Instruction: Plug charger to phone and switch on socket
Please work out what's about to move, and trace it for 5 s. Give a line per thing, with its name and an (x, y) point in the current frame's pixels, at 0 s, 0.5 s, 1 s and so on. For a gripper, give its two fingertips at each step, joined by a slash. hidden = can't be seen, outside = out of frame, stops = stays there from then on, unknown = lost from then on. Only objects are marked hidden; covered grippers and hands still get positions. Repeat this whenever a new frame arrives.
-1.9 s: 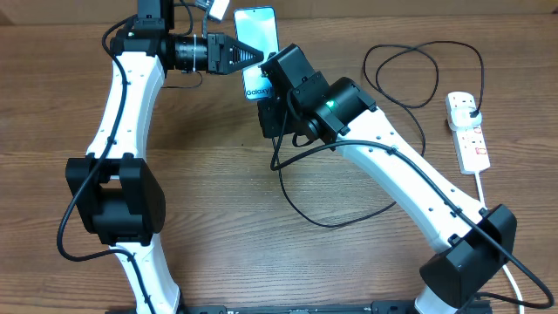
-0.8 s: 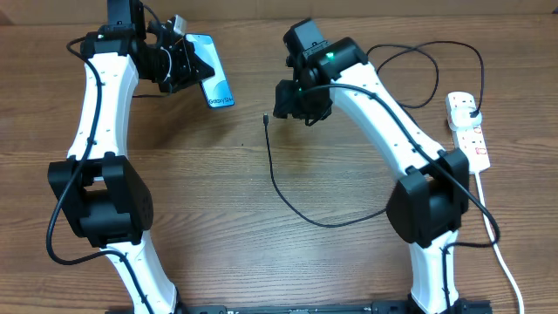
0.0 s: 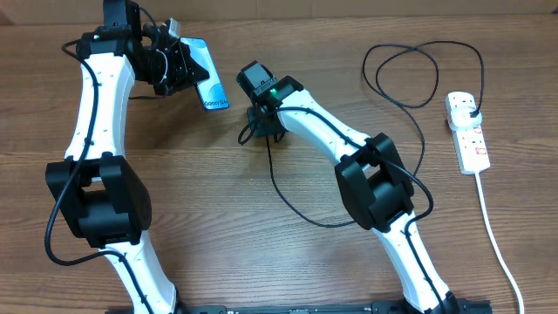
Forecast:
blue-screen Galaxy smartphone: (205, 74) (201, 73) (201, 73) (201, 73) (204, 63) (214, 37) (222, 18) (216, 32) (188, 72) stops
black charger cable plug: (266, 120) (269, 129) (273, 136) (276, 140) (273, 130) (266, 107) (259, 92) (250, 113) (248, 140) (255, 124) (273, 187)
robot's left gripper: (206, 76)/(206, 76) (203, 76)/(204, 76) (202, 76)/(202, 75) (202, 76)/(202, 75) (202, 76)/(202, 75) (212, 64)/(212, 64) (219, 10)/(219, 9) (219, 30)/(219, 30) (188, 76)/(188, 76) stops
robot's right gripper: (264, 127)/(277, 125) (273, 130)/(273, 130) (271, 147)/(287, 144) (278, 142)/(283, 141) (278, 141)/(281, 141) (277, 137)/(277, 137) (256, 106)/(256, 106) (255, 122)/(282, 117) (245, 186)/(267, 177) (260, 183)/(263, 182) (289, 212)/(289, 212)

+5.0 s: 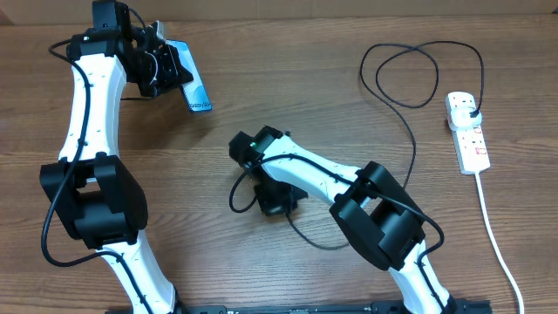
blue-screen Galaxy smartphone: (188, 76) (188, 77) (188, 77) (189, 78) (189, 79) (189, 79) (189, 79) (189, 79) (213, 63) (218, 48) (248, 62)
black charger cable plug: (273, 187) (282, 174) (290, 162) (294, 157) (294, 157) (294, 157) (294, 157) (294, 157) (274, 147) (256, 124) (249, 124)
robot's left gripper: (190, 79)/(191, 79) (190, 79)/(191, 79) (190, 79)/(191, 79) (191, 82)/(191, 82) (191, 82)/(191, 82) (191, 82)/(191, 82) (191, 82)/(191, 82) (191, 82)/(191, 82) (215, 64)/(216, 64) (221, 50)/(221, 50) (249, 64)/(249, 64)
robot's right gripper: (289, 212)/(289, 212) (311, 240)/(344, 229) (289, 171)/(324, 169) (287, 170)/(308, 168) (292, 165)/(305, 164) (295, 165)/(300, 165) (295, 166)/(300, 166) (297, 166)/(297, 166) (277, 158)/(277, 158) (260, 136)/(260, 136) (253, 134)/(253, 134)

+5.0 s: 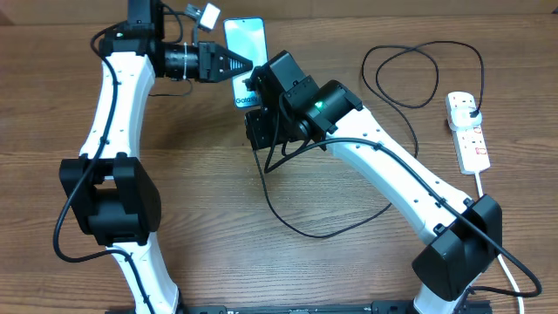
blue-screen Galaxy smartphone: (248, 62) (243, 62) (241, 61) (241, 59) (241, 59) (241, 59) (241, 59) (241, 57) (242, 54) (242, 52) (246, 54)
black charger cable plug: (249, 124) (254, 119) (253, 117) (252, 117) (252, 116) (252, 112) (252, 112) (252, 112) (252, 109) (254, 106) (260, 111)
robot's left gripper: (249, 64)/(249, 64) (243, 64)/(244, 64) (244, 62)/(244, 62) (245, 61)/(245, 61) (245, 61)/(245, 61) (245, 61)/(245, 61) (245, 61)/(245, 60) (246, 59)/(246, 59) stops
robot's right gripper: (253, 134)/(253, 134) (259, 126)/(259, 126) (255, 127)/(255, 127) (255, 127)/(255, 127) (256, 126)/(256, 126) (255, 123)/(255, 123) (255, 123)/(255, 123) (255, 123)/(255, 123) (256, 126)/(256, 126) (257, 122)/(257, 122) (263, 123)/(263, 123)

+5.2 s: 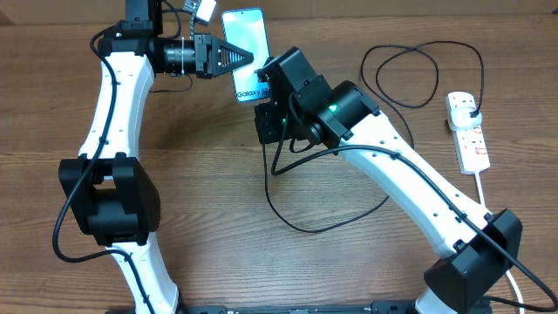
blue-screen Galaxy smartphone: (248, 55) (248, 55) (254, 56) (254, 57) (254, 57) (254, 57) (253, 56) (254, 59) (263, 113) (258, 127) (258, 130)
black charger cable plug: (262, 113) (262, 112) (262, 112) (262, 111) (262, 111) (262, 110) (261, 107) (261, 110) (262, 154) (258, 163) (258, 165)
robot's left gripper: (250, 56)/(250, 56) (251, 57)/(251, 57) (256, 57)/(256, 57) (258, 58)/(258, 58) (258, 58)/(258, 58) (258, 58)/(258, 58) (257, 58)/(257, 58) (257, 60)/(257, 60) (265, 118)/(265, 118) (260, 128)/(261, 128) (250, 133)/(275, 121)
robot's right gripper: (263, 124)/(263, 124) (264, 124)/(264, 124) (263, 124)/(263, 124) (267, 122)/(267, 122) (266, 122)/(266, 122) (266, 122)/(266, 122) (265, 119)/(265, 119) (256, 119)/(277, 114) (326, 104)/(368, 114) (344, 101)/(386, 113) (371, 100)/(414, 115)

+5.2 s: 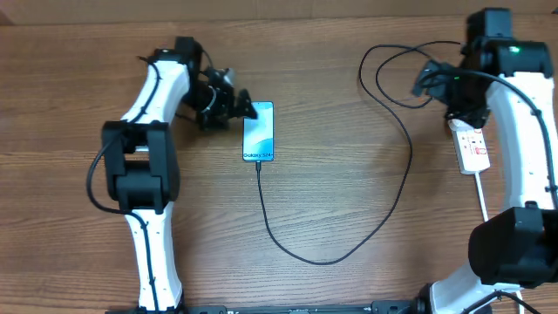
robot's left gripper: (228, 126)/(256, 117) (171, 75)/(210, 69) stops
robot's right gripper: (417, 92)/(458, 114) (470, 94)/(504, 124) (503, 117)/(528, 152) (485, 130)/(510, 162) (482, 130)/(507, 161) (479, 130)/(505, 161) (481, 129)/(504, 161) (480, 129)/(504, 161) (479, 129)/(505, 160) (475, 132)/(502, 161) (495, 115)/(524, 152)

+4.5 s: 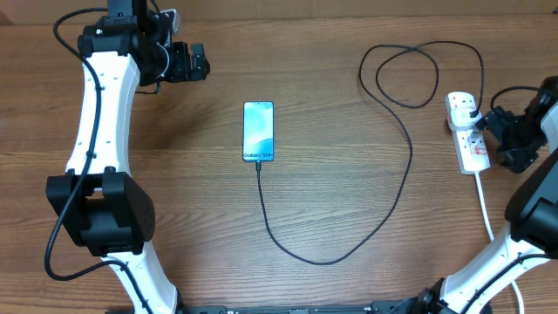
robot's right gripper: (475, 132)/(502, 161) (495, 115)/(524, 152) (420, 143)/(462, 169) (403, 181)/(446, 205) (403, 177)/(446, 201) (410, 175)/(453, 197) (408, 182)/(450, 199) (398, 190)/(442, 188) (395, 178)/(442, 166) (389, 178)/(436, 165) (387, 181)/(433, 171)

